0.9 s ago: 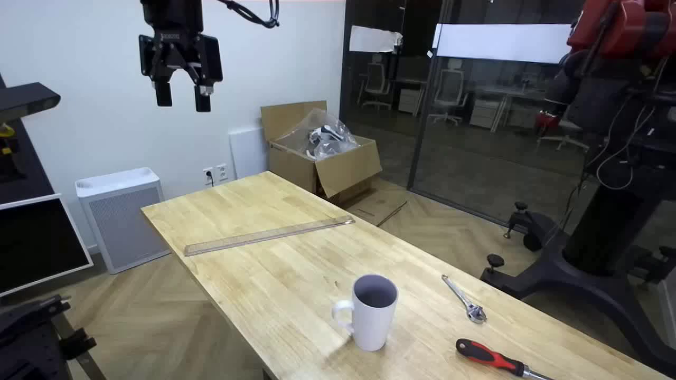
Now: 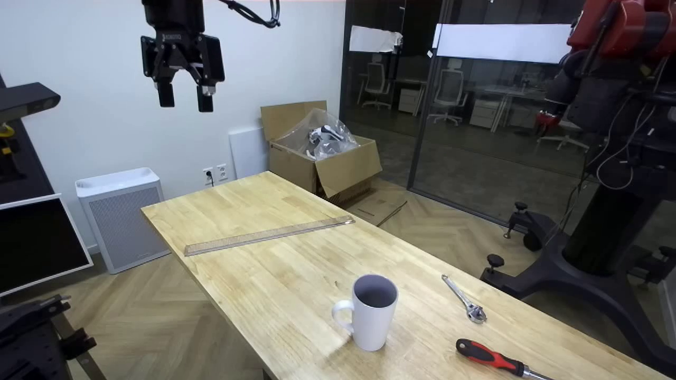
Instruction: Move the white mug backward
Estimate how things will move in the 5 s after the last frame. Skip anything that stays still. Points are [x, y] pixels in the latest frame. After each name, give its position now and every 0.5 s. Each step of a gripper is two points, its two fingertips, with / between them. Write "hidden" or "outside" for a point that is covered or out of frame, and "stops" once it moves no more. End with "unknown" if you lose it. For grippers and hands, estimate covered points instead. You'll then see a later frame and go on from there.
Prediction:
gripper: [206, 110]/[170, 105] [265, 116]/[234, 116] [307, 150]/[276, 141] [327, 186]/[296, 171] [331, 194]/[299, 177] [371, 233]/[335, 206] [397, 256]/[361, 228] [393, 265]/[365, 238] [377, 279]/[355, 251] [373, 289]/[352, 260] [368, 297]/[352, 272]

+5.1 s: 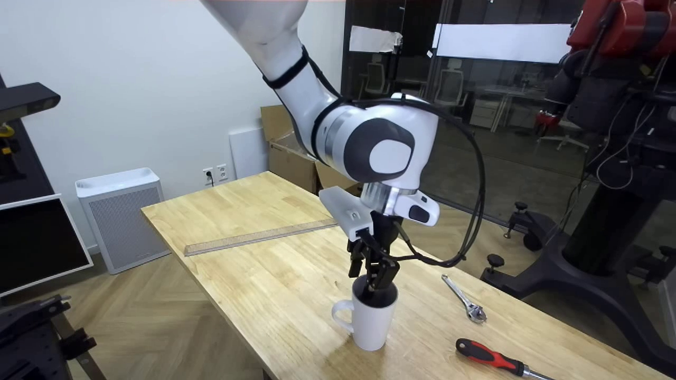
white mug: [369, 312] [369, 313] [371, 302] [373, 280] [387, 267] [388, 268] [391, 270] stops
gripper: [367, 297]/[354, 276] [363, 288]/[360, 283] [367, 276]/[365, 273] [366, 255]/[364, 253] [380, 243]/[377, 241] [380, 244]/[378, 242] [385, 249]/[382, 248] [387, 249]/[385, 248] [398, 246]/[383, 238] [413, 231]/[384, 217] [430, 202]/[404, 187]

